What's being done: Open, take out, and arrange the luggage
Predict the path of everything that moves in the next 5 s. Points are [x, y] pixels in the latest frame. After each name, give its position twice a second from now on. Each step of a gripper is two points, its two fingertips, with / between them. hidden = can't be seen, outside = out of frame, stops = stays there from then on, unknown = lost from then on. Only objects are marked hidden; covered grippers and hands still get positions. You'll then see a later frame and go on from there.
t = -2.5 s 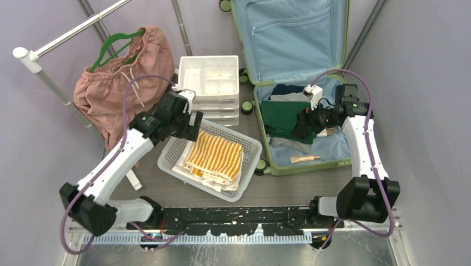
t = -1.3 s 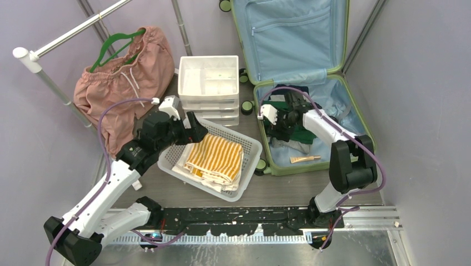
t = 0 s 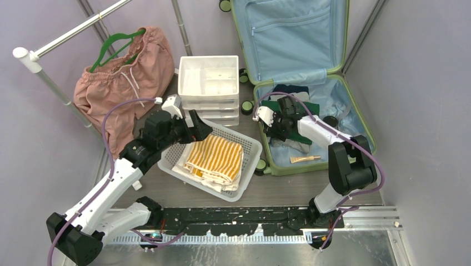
dark green garment: [288, 121] [289, 120] [290, 120] [291, 119] [291, 119] [291, 118] [291, 118] [292, 118] [293, 120] [289, 129] [283, 139]
robot's left gripper: [193, 130]/[211, 128] [201, 131]/[216, 127] [215, 131]/[226, 124] [228, 133]/[238, 125] [241, 134]/[250, 129] [256, 128]/[264, 124] [267, 128]/[277, 131] [273, 126]/[283, 128] [280, 126]/[281, 126] [278, 129]/[278, 129] [266, 143]/[267, 143]
robot's right gripper: [277, 136]/[280, 127] [281, 128]/[281, 127] [285, 122]/[286, 121] [287, 120]/[288, 119] [292, 115]/[293, 114] [291, 114]/[292, 113] [290, 113]/[291, 111] [290, 113]/[291, 112] [291, 113]/[292, 112] [288, 124]/[289, 122] [274, 149]/[276, 138]

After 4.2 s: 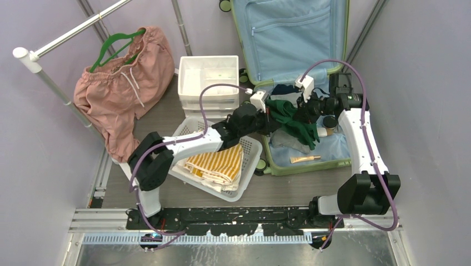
dark green garment: [293, 122] [286, 134] [281, 142] [280, 143] [279, 143] [278, 143] [277, 144] [273, 145] [254, 150] [228, 163] [220, 160]
robot's left gripper: [279, 124]/[280, 124] [270, 139]/[271, 139] [266, 144]/[267, 144] [267, 140]/[267, 140] [254, 138]/[261, 133] [243, 139]/[251, 123] [252, 138]/[258, 120] [257, 132]/[258, 130] [234, 143]/[235, 142] [213, 147]/[214, 147] [201, 138]/[205, 140]
robot's right gripper: [293, 118]/[294, 116] [281, 134]/[282, 133] [271, 152]/[275, 136] [266, 147]/[270, 136] [267, 144]/[269, 141] [267, 145]/[269, 142] [265, 148]/[266, 145] [263, 152]/[265, 146] [272, 161]/[277, 141] [278, 150]/[288, 134] [281, 151]/[292, 135]

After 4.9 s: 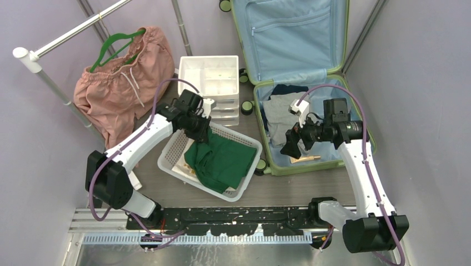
robot's left gripper: [204, 140]/[206, 141] [179, 119]/[199, 124] [196, 154]/[205, 154] [188, 143]/[205, 140] [195, 134]/[210, 130] [201, 132]/[213, 126] [206, 131]/[218, 125] [207, 130]/[218, 124] [208, 130]/[218, 124] [220, 129]/[227, 123] [242, 134]/[250, 124]
robot's right gripper: [281, 151]/[292, 135] [283, 149]/[295, 134] [285, 145]/[298, 132] [288, 137]/[302, 127] [294, 124]/[307, 120] [307, 119]/[320, 119] [286, 138]/[296, 129] [281, 144]/[288, 134] [286, 138]/[287, 137] [296, 126]/[297, 125] [294, 127]/[295, 126]

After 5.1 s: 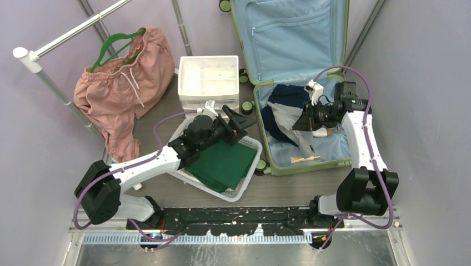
grey garment: [294, 127] [290, 132] [287, 137] [282, 141] [272, 146] [258, 152] [239, 154] [222, 155] [217, 155] stops
robot's left gripper: [247, 132]/[255, 120] [261, 132]/[271, 117] [269, 133]/[279, 118] [277, 133]/[279, 131] [268, 140]/[269, 140] [247, 148]/[248, 148] [224, 149]/[225, 149] [201, 153]/[202, 153] [198, 158]/[199, 156] [200, 170]/[208, 155] [185, 169]/[202, 154]
robot's right gripper: [293, 128]/[294, 127] [290, 132]/[291, 132] [284, 140]/[285, 139] [280, 144]/[281, 143] [283, 146]/[288, 139] [287, 143]/[295, 138] [287, 145]/[296, 140] [288, 145]/[296, 140] [288, 145]/[297, 140] [290, 134]/[301, 130] [277, 131]/[288, 122]

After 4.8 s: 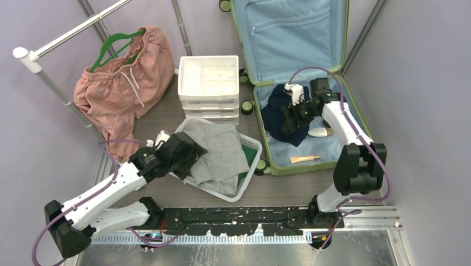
robot's left gripper: [193, 168]/[206, 151] [184, 160]/[203, 152] [199, 144]/[217, 151] [178, 134]/[191, 127] [188, 136]/[190, 135] [180, 139]/[180, 139] [166, 154]/[173, 147] [191, 149]/[200, 147] [223, 153]/[235, 159] [234, 154]/[246, 160] [235, 158]/[236, 158]
robot's right gripper: [282, 130]/[294, 123] [279, 132]/[289, 122] [283, 129]/[294, 121] [288, 137]/[300, 131] [288, 136]/[300, 130] [289, 136]/[301, 131] [288, 138]/[300, 133] [285, 141]/[295, 135] stops

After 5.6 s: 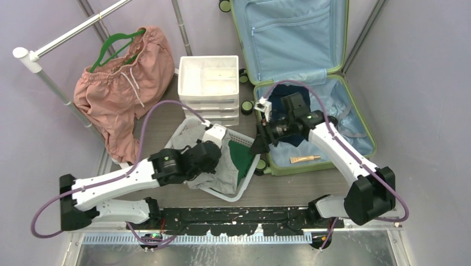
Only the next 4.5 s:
grey garment: [207, 154] [207, 154] [207, 154] [213, 157] [219, 160] stops
robot's left gripper: [215, 157]/[216, 157] [214, 155]/[215, 155] [216, 154]/[216, 155] [221, 154]/[221, 155] [237, 157]/[241, 159] [228, 144]/[243, 150] [222, 140]/[237, 144] [221, 139]/[236, 141] [226, 136]/[239, 136] [240, 130]/[249, 125]
robot's right gripper: [249, 153]/[253, 146] [231, 164]/[236, 161] [229, 165]/[231, 164] [234, 158]/[234, 158] [249, 151]/[252, 149] [274, 131]/[284, 123] [276, 130]/[286, 121] [278, 135]/[283, 129] [287, 126]/[288, 126] [292, 123]/[293, 123]

